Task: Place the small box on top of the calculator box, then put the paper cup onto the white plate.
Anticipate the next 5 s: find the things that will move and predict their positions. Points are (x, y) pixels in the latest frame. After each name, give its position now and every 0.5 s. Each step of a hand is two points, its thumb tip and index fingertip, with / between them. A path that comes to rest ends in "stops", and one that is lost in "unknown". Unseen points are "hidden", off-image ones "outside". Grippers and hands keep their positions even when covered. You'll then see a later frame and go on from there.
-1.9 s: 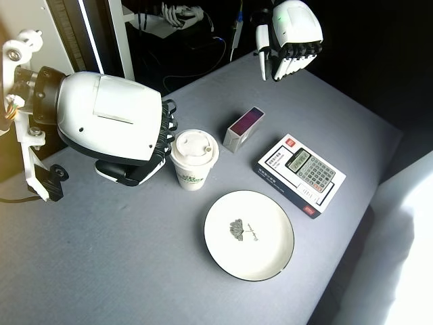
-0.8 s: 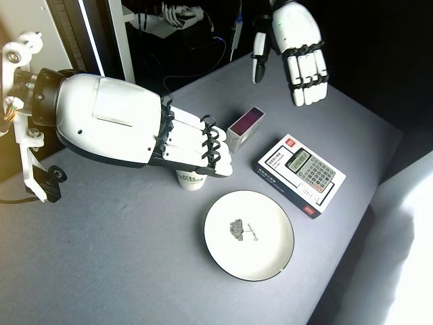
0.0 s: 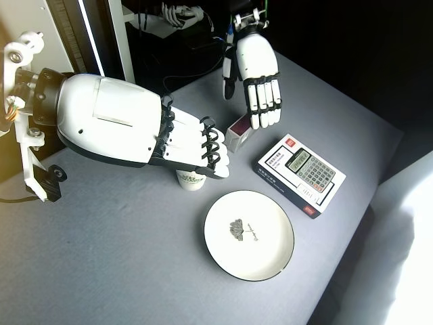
small box with purple side: (244, 129) (244, 129) (246, 129) (250, 129) (255, 128) (267, 134) (283, 144) (293, 152) (290, 158) stops
left robot hand: (154, 119)/(223, 137) (154, 119)/(222, 138) (154, 119)/(222, 138) (154, 119)/(221, 138) (154, 119)/(221, 139) (154, 119)/(220, 139) (154, 120)/(220, 140) (155, 120)/(219, 141) (156, 118)/(219, 137) (160, 118)/(223, 135) (179, 117)/(238, 126)
right robot hand: (227, 98)/(256, 128) (236, 108)/(257, 136) (243, 113)/(260, 139) (250, 114)/(265, 137) (256, 115)/(270, 136) (271, 121)/(284, 142) (288, 130)/(302, 152) (296, 138)/(311, 161) (290, 144)/(303, 174) (284, 145)/(308, 174) (274, 127)/(323, 161)

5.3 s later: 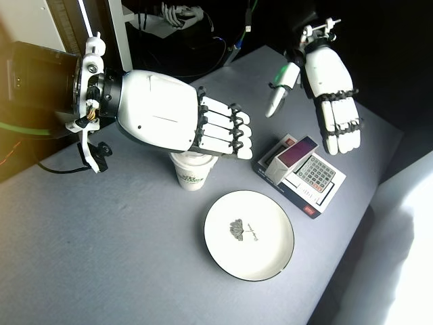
white lidded paper cup: (194, 159) (194, 159) (194, 159) (194, 159) (194, 159) (194, 159) (194, 159) (194, 158) (189, 157) (206, 154) (230, 181)
left robot hand: (191, 116)/(248, 120) (204, 112)/(256, 113) (202, 121)/(258, 124) (200, 131)/(253, 136) (195, 137)/(246, 142) (192, 140)/(244, 145) (189, 143)/(242, 148) (184, 142)/(229, 147) (181, 141)/(218, 146) (198, 133)/(235, 134) (222, 158)/(261, 161)
right robot hand: (268, 116)/(333, 154) (240, 84)/(286, 124) (221, 71)/(253, 112) (219, 70)/(248, 111) (219, 70)/(248, 111) (222, 71)/(252, 112) (226, 73)/(257, 112) (227, 73)/(258, 113) (230, 74)/(260, 113) (233, 76)/(262, 113) (235, 76)/(264, 113)

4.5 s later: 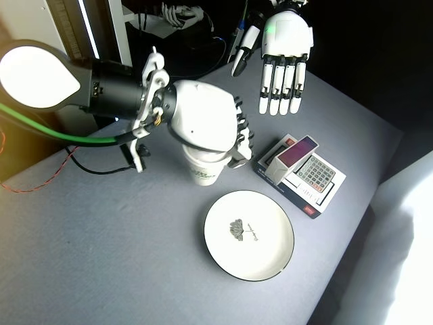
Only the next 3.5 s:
white lidded paper cup: (206, 154) (230, 181) (250, 204) (248, 213) (244, 219) stops
left robot hand: (198, 133)/(235, 134) (222, 158)/(261, 161) (242, 180)/(282, 185) (241, 185)/(285, 188) (240, 177)/(289, 177) (247, 146)/(288, 141) (238, 132)/(285, 127) (223, 125)/(280, 128)
right robot hand: (233, 76)/(262, 113) (235, 76)/(264, 113) (236, 77)/(265, 113) (237, 77)/(265, 113) (237, 77)/(265, 114) (237, 77)/(265, 113) (238, 75)/(267, 110) (239, 72)/(270, 107)

